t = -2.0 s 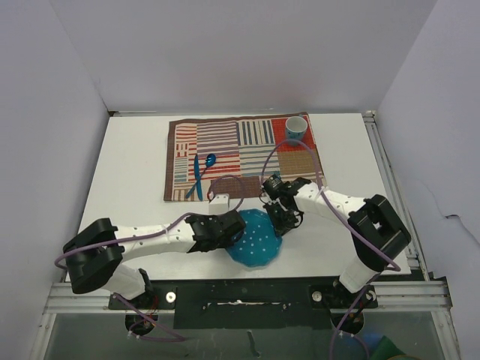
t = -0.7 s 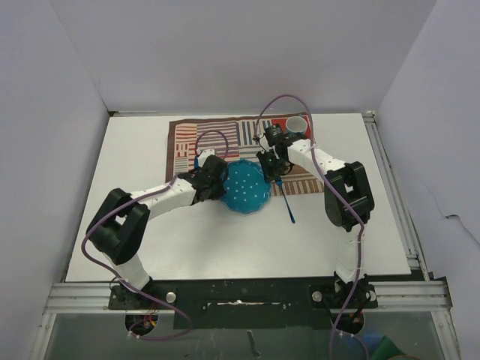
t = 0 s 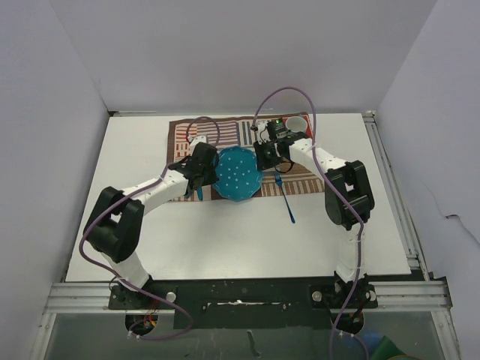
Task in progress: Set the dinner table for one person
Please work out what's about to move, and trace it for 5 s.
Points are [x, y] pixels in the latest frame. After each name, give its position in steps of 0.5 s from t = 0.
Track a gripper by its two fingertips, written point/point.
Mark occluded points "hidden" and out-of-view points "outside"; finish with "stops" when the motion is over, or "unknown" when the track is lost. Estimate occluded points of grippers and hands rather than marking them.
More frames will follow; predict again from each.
robot's left gripper: [211, 178]/[214, 177] [209, 176]/[211, 176] [213, 174]/[215, 174] [215, 171]/[217, 171] [216, 169]/[219, 169] [217, 171]/[219, 170] [216, 178]/[218, 177] [216, 180]/[221, 179] [215, 182]/[220, 181] [201, 176]/[207, 174] [184, 171]/[190, 169]
robot's right gripper: [257, 169]/[260, 168] [255, 165]/[257, 164] [258, 169]/[260, 168] [260, 167]/[263, 167] [255, 167]/[264, 164] [254, 174]/[266, 170] [249, 174]/[262, 169] [246, 179]/[261, 172] [259, 182]/[264, 180] [278, 179]/[280, 178] [300, 174]/[301, 174]

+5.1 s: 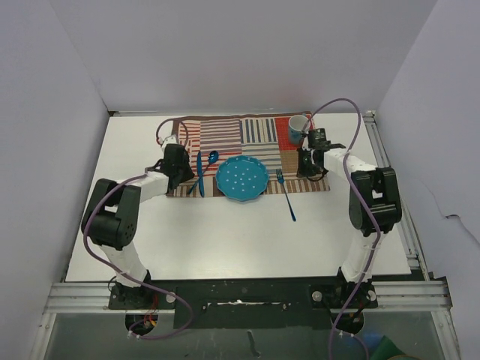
blue fork: [286, 195] [286, 195] [286, 195] [285, 195] [284, 196] [284, 196] [284, 196] [282, 198] [278, 201] stops
robot's left gripper: [185, 174]/[191, 172] [182, 175]/[187, 173] [179, 181]/[184, 178] [171, 194]/[176, 191] [177, 170]/[182, 167] [184, 179]/[189, 176] [178, 189]/[183, 186] [173, 198]/[178, 195] [167, 178]/[172, 175] [185, 179]/[190, 176] [201, 174]/[206, 171]
robot's right gripper: [298, 176]/[300, 176] [294, 178]/[295, 178] [293, 189]/[294, 189] [291, 211]/[292, 211] [297, 171]/[299, 171] [299, 176]/[301, 177] [296, 182]/[297, 182] [282, 207]/[284, 207] [285, 200]/[287, 200] [276, 186]/[282, 186] [272, 181]/[279, 181]

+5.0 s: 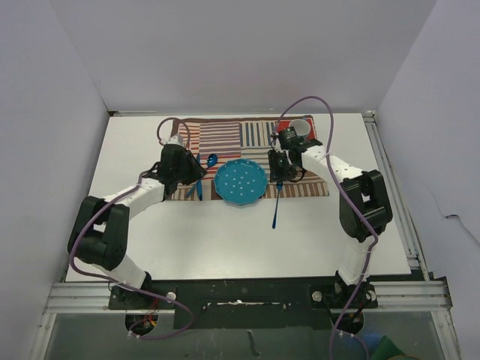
robot's left gripper: [202, 174]/[207, 172] [201, 166]/[206, 163] [202, 167]/[207, 165] [182, 161]/[187, 159] [179, 170]/[183, 168] [172, 178]/[176, 175] [164, 193]/[168, 190] [157, 180]/[165, 175] [160, 191]/[168, 186] [159, 193]/[166, 188] [160, 189]/[167, 184]
robot's right gripper: [271, 181]/[278, 181] [292, 174]/[295, 174] [298, 176]/[302, 176] [298, 176]/[300, 176] [297, 177]/[299, 177] [298, 190]/[299, 190] [298, 195]/[299, 196] [301, 192]/[314, 195] [323, 188]/[338, 194] [321, 195]/[335, 201] [322, 190]/[328, 193]

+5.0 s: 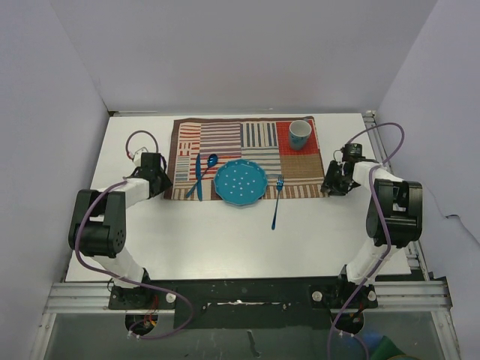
blue mug: [299, 134] [299, 134] [300, 135] [300, 138] [300, 142] stops
blue fork: [277, 202] [277, 202] [276, 202] [273, 206] [270, 209] [268, 211] stops
robot's left gripper: [160, 189]/[167, 184] [161, 188]/[168, 184] [164, 188]/[165, 187] [163, 193]/[164, 192] [161, 202]/[163, 200] [158, 201]/[161, 199] [154, 208]/[163, 201] [151, 197]/[160, 191] [156, 188]/[157, 187] [156, 195]/[158, 194] [158, 196]/[167, 190]
robot's right gripper: [322, 190]/[329, 193] [325, 192]/[326, 193] [324, 194]/[325, 194] [322, 199]/[323, 199] [317, 207]/[318, 208] [317, 206]/[319, 207] [312, 206]/[316, 207] [309, 203]/[313, 205] stops

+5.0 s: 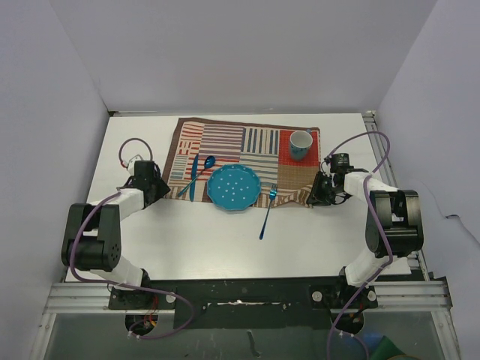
blue polka-dot plate: [234, 187] [234, 187] [234, 187] [234, 188] [235, 188] [240, 194] [241, 195] [239, 199] [236, 203] stops
striped patchwork placemat: [243, 165] [243, 165] [243, 165] [243, 165] [243, 166] [242, 170] [242, 171] [241, 174] [241, 178] stops
blue mug: [300, 145] [300, 145] [300, 145] [300, 145] [300, 145] [300, 144] [300, 144] [299, 147] [299, 153] stops
blue knife: [193, 178] [193, 178] [193, 178] [194, 178] [194, 179] [198, 188] [198, 190] [195, 193] [193, 197] stops
blue spoon: [197, 175] [197, 175] [197, 175] [197, 176] [198, 178] [202, 186] [202, 189] [202, 192] [202, 196] stops
blue fork: [268, 211] [268, 211] [268, 211] [268, 211] [269, 211] [275, 214] [276, 214] [275, 217] [272, 223] stops
robot's left gripper: [158, 196]/[167, 190] [157, 202]/[166, 196] [154, 198]/[164, 192] [156, 191]/[158, 190] [158, 194]/[160, 193] [167, 202]/[169, 201] [164, 203]/[166, 202] [162, 205]/[164, 204] [158, 207]/[161, 206] [156, 207]/[162, 204] [155, 190]/[162, 186]
robot's right gripper: [307, 202]/[312, 204] [306, 201]/[311, 203] [304, 199]/[309, 201] [304, 200]/[309, 201] [304, 199]/[309, 201] [306, 198]/[311, 200] [316, 205]/[322, 207] [319, 210]/[324, 211] [320, 220]/[327, 222] [325, 217]/[333, 218] [305, 201]/[313, 202]

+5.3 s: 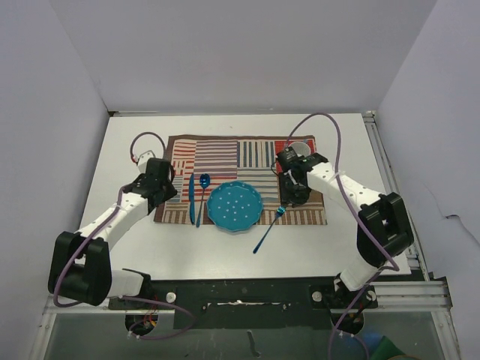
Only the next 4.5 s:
robot's left gripper: [165, 194]/[171, 191] [179, 192]/[185, 190] [185, 191]/[191, 189] [203, 198]/[207, 197] [207, 196]/[211, 195] [208, 198]/[212, 197] [209, 200]/[213, 199] [208, 201]/[214, 200] [199, 202]/[206, 200] [199, 205]/[205, 204]
robot's right gripper: [285, 206]/[293, 206] [257, 195]/[264, 194] [255, 198]/[262, 196] [259, 205]/[266, 204] stops

